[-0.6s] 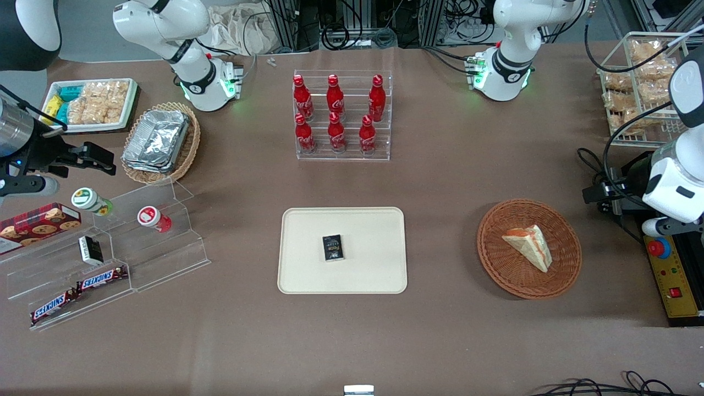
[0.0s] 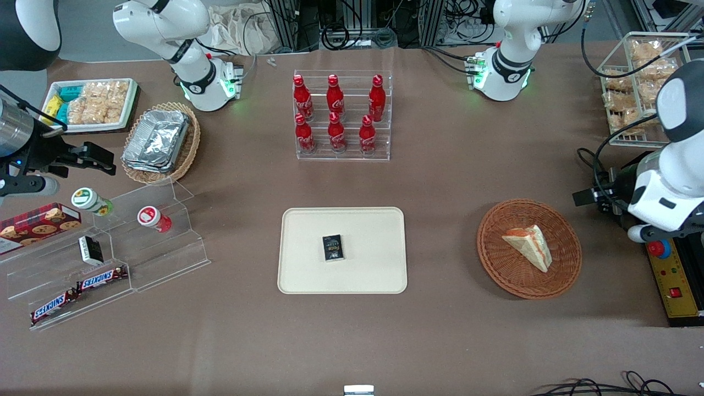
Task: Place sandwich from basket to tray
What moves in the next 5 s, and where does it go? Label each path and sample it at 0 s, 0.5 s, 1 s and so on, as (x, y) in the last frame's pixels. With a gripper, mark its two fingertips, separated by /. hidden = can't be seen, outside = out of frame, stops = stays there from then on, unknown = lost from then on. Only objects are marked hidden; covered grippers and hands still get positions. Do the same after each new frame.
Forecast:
wrapped triangular sandwich: (530, 245) (530, 245) (530, 245) (530, 245) (530, 245) (538, 249) (557, 239) (466, 240) (389, 253) stops
gripper: (578, 208)/(618, 199) (550, 243)/(574, 221) (533, 256)/(554, 234) (525, 251)/(545, 230) (518, 247)/(535, 230) (527, 248)/(534, 241) (553, 231)/(559, 226) (446, 219)/(454, 218) (390, 234)/(397, 234) (381, 243)/(388, 244) (379, 246)/(407, 248)

